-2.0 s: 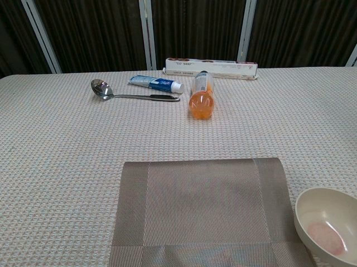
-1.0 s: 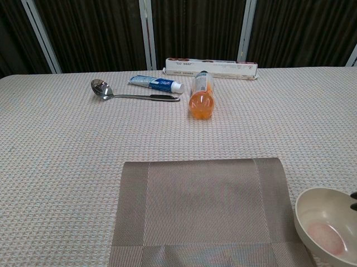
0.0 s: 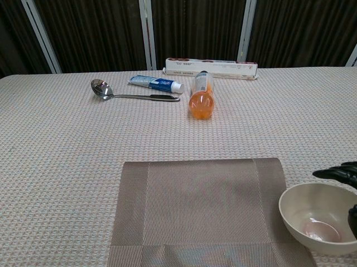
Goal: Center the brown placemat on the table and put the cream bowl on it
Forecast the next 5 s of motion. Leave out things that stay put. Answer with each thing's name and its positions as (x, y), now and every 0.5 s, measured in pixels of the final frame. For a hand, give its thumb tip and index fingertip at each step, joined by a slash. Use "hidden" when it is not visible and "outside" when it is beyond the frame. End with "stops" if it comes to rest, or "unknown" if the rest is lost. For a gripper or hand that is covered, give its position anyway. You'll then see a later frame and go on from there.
cream bowl: (321, 218) (342, 160) (341, 111) (330, 92) (331, 116) stops
left robot hand: outside outside outside outside outside outside (43, 175)/(91, 114) (103, 197)/(146, 160) (107, 231)/(142, 204) (98, 259)/(131, 241) (97, 266)/(131, 257)
right robot hand: (356, 245)/(356, 236) (356, 166)/(356, 151) (356, 112)/(356, 99) (356, 92)/(355, 81) (356, 95)/(356, 61) outside outside outside outside outside outside

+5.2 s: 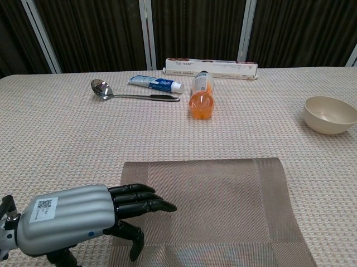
brown placemat: (207, 217) (211, 216) (215, 215) (216, 214) (218, 213) (219, 213) (220, 212) (222, 211) stops
left robot hand: (99, 266)/(133, 259) (110, 266)/(142, 256) (119, 266)/(148, 248) (122, 266)/(150, 247) (129, 263)/(156, 243) (132, 264)/(159, 244) (133, 266)/(160, 248) (142, 265)/(163, 255) (148, 255)/(162, 253) (150, 249)/(162, 251) (161, 193)/(167, 199)

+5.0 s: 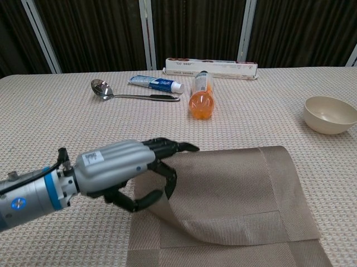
brown placemat: (223, 210) (218, 178) (183, 160) (173, 160) (173, 160) (173, 160) (173, 160) (173, 160) (172, 160) (171, 159) (175, 163)
left robot hand: (161, 193)/(167, 199) (144, 75)/(150, 70) (97, 79)/(98, 50) (50, 90)/(53, 38) outside outside outside outside outside outside outside
right robot hand: outside outside outside outside (325, 194)/(267, 137) (301, 211)/(248, 165) (279, 215)/(233, 178) (269, 210)/(227, 176) (261, 210)/(220, 176) (248, 194)/(219, 171) (248, 186)/(242, 186)

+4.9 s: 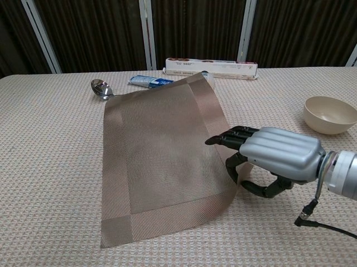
brown placemat: (172, 160) (185, 175) (261, 195) (262, 161) (255, 151) (255, 152) (255, 152) (255, 152) (262, 154) (269, 156) (273, 157)
left robot hand: outside outside outside outside outside outside (56, 127)/(92, 73) (120, 136)/(158, 91) (147, 150)/(186, 112) (157, 150)/(189, 126) (164, 145)/(185, 134)
right robot hand: (243, 183)/(237, 182) (267, 199)/(262, 201) (356, 211)/(356, 208) (356, 125)/(337, 107) (356, 92)/(293, 54) outside outside outside outside outside outside

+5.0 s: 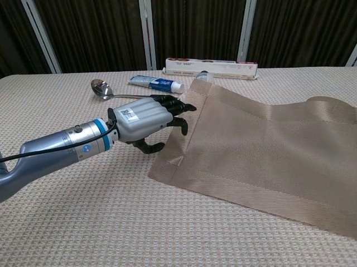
brown placemat: (273, 157) (274, 159) (271, 160) (255, 168) (230, 182) (199, 193) (173, 199) (165, 201) stops
left robot hand: (164, 145)/(185, 134) (166, 146)/(171, 148) (163, 149)/(168, 151) (145, 162)/(150, 163) (113, 175)/(118, 177) (72, 188)/(78, 192) (41, 199)/(47, 204) (23, 202)/(47, 182) (2, 205)/(65, 134) outside outside

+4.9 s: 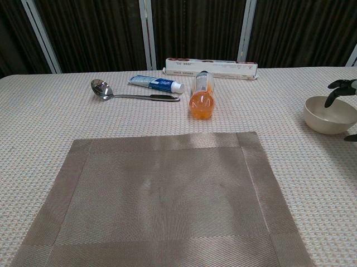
cream bowl: (330, 115) (328, 114) (314, 106) (286, 88) (228, 91) (160, 135) (145, 165) (151, 178) (163, 184) stops
right robot hand: (345, 139)/(326, 106) (328, 133)/(319, 116) (322, 120)/(319, 110) (304, 99)/(299, 85) (255, 98)/(247, 84) (190, 138)/(179, 126) (173, 168)/(161, 157) (199, 170)/(175, 141) (264, 146)/(212, 78) outside outside

